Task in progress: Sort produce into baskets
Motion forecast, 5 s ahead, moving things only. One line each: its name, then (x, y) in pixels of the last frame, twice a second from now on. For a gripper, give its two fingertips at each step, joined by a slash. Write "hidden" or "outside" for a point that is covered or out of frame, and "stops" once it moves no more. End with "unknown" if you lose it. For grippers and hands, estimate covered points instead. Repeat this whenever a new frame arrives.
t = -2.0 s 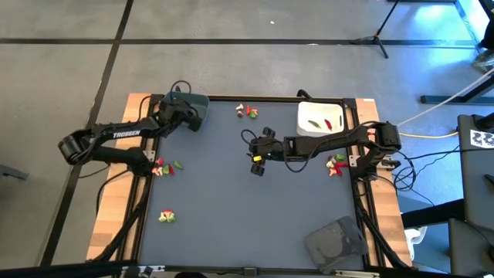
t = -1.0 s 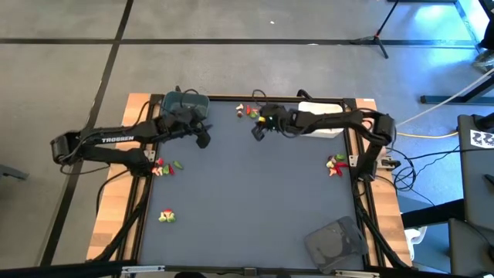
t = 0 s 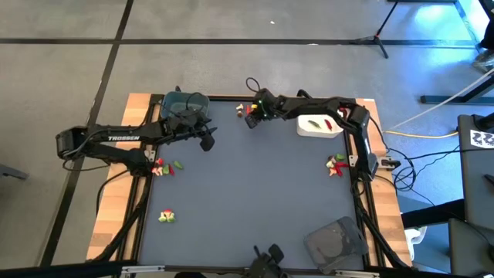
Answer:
robot's left gripper: (212, 121)/(217, 128) (213, 120)/(218, 127) (219, 118)/(224, 125) (227, 121)/(231, 128) (228, 123)/(233, 130) (233, 124)/(237, 132) (241, 117)/(244, 124) (249, 107)/(252, 115) (251, 112)/(251, 120) (252, 115)/(251, 120) (251, 116)/(251, 117)
robot's right gripper: (251, 116)/(256, 112) (254, 115)/(259, 112) (253, 117)/(257, 113) (250, 113)/(255, 110) (250, 115)/(255, 112) (254, 113)/(254, 113) (258, 107)/(258, 107) (270, 111)/(272, 108) (273, 122)/(276, 118) (268, 131)/(270, 126) (267, 135)/(270, 130)

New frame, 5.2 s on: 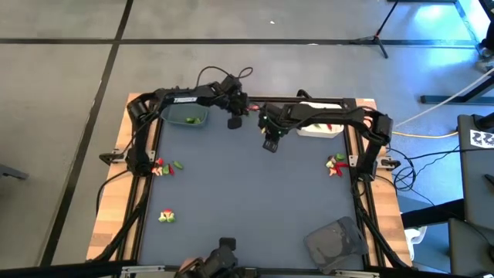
green toy vegetable: hidden (240, 114) hidden hidden hidden hidden (202, 114) stops
robot's left gripper: (248, 114)/(248, 114) (235, 109)/(235, 109) (210, 104)/(210, 105) (192, 113)/(193, 113) (192, 111)/(195, 115) (202, 99)/(207, 106) (229, 99)/(233, 106) (240, 110)/(243, 117) (248, 107)/(250, 114) (245, 108)/(247, 114) (247, 112)/(247, 112)
robot's right gripper: (268, 138)/(270, 132) (271, 146)/(273, 141) (265, 145)/(267, 140) (265, 146)/(267, 141) (264, 146)/(267, 141) (264, 148)/(266, 142) (261, 146)/(263, 141) stops

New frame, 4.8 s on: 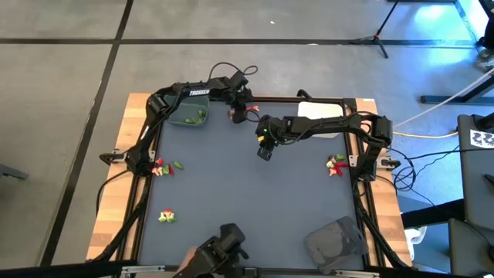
red chili pepper: (249, 109) (249, 108) (250, 108) (257, 116) (268, 134) (273, 136) (274, 136) (282, 130) (293, 122) hidden hidden
robot's left gripper: (247, 110)/(247, 114) (246, 111)/(246, 112) (248, 108)/(248, 108) (258, 123)/(258, 123) (268, 136)/(268, 137) (272, 137)/(272, 137) (273, 136)/(273, 136) (271, 132)/(269, 138) (249, 109)/(249, 115) (246, 102)/(247, 106) (239, 101)/(241, 108)
robot's right gripper: (260, 145)/(263, 139) (261, 144)/(264, 139) (269, 144)/(272, 137) (275, 146)/(279, 137) (280, 142)/(284, 134) (274, 141)/(277, 134) (276, 137)/(276, 136) (277, 136)/(277, 135) (295, 124)/(295, 123) (316, 118)/(317, 117) (313, 118)/(319, 115)

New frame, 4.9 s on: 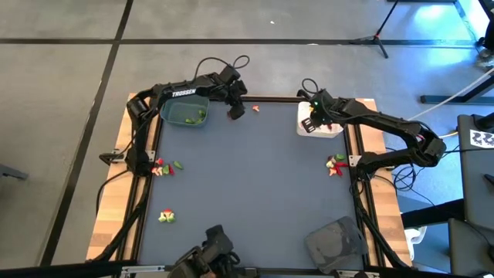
cream mushroom cluster: hidden hidden hidden (235, 114) (236, 115) hidden (235, 116) (236, 105) (252, 123) (260, 132) (264, 137)
robot's left gripper: (242, 100)/(244, 108) (234, 106)/(236, 114) (233, 111)/(234, 118) (234, 118)/(234, 120) (235, 114)/(236, 121) (234, 113)/(236, 119) (233, 118)/(233, 119) (235, 105)/(235, 107) (252, 126)/(252, 128) (261, 134)/(260, 136) (263, 132)/(262, 134)
robot's right gripper: (314, 117)/(319, 115) (311, 120)/(319, 116) (311, 120)/(318, 116) (309, 123)/(315, 118) (301, 125)/(307, 119) (301, 125)/(307, 120) (290, 124)/(296, 119) (278, 130)/(283, 123) (270, 133)/(273, 125) (262, 137)/(263, 130) (263, 134)/(263, 133)

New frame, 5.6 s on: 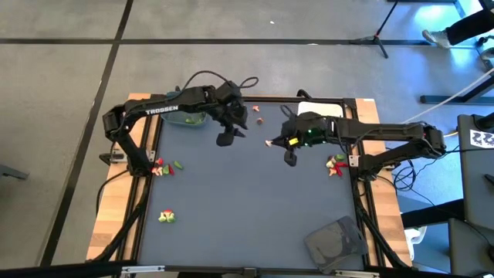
cream mushroom cluster: (269, 143) (289, 174) (308, 204) hidden hidden hidden (332, 232) stops
robot's left gripper: (246, 129)/(244, 136) (244, 130)/(243, 136) (247, 128)/(246, 134) (248, 128)/(247, 133) (249, 128)/(248, 133) (249, 130)/(249, 136) (250, 129)/(249, 139) (246, 117)/(247, 126) (255, 115)/(256, 123) (257, 117)/(257, 122) (255, 102)/(256, 107)
robot's right gripper: (272, 144)/(272, 144) (294, 175)/(294, 175) (318, 212)/(318, 211) (339, 234)/(339, 234) (337, 233)/(338, 231) (325, 231)/(331, 224) (298, 197)/(304, 187) (289, 168)/(295, 158) (284, 156)/(291, 148) stops

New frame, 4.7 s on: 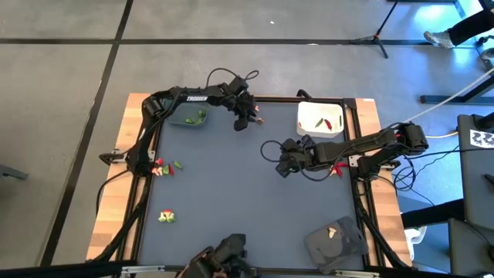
pinkish mushroom cluster: (255, 108) (255, 108) (255, 108) (255, 108) (260, 110) (274, 126) hidden hidden (289, 160) hidden hidden
robot's left gripper: (256, 116)/(256, 121) (256, 100)/(257, 106) (256, 104)/(257, 110) (256, 108)/(256, 109) (258, 107)/(258, 108) (274, 128)/(274, 130) (283, 139)/(283, 141) (283, 139)/(283, 141) (278, 137)/(276, 145) (255, 132)/(253, 139) (254, 129)/(253, 136)
robot's right gripper: (281, 156)/(289, 148) (280, 156)/(288, 148) (278, 156)/(286, 149) (278, 156)/(286, 149) (279, 154)/(286, 145) (279, 142)/(286, 132) (281, 143)/(285, 137) (284, 141)/(285, 141) (287, 147)/(287, 147) (299, 184)/(299, 184) (323, 221)/(323, 221)

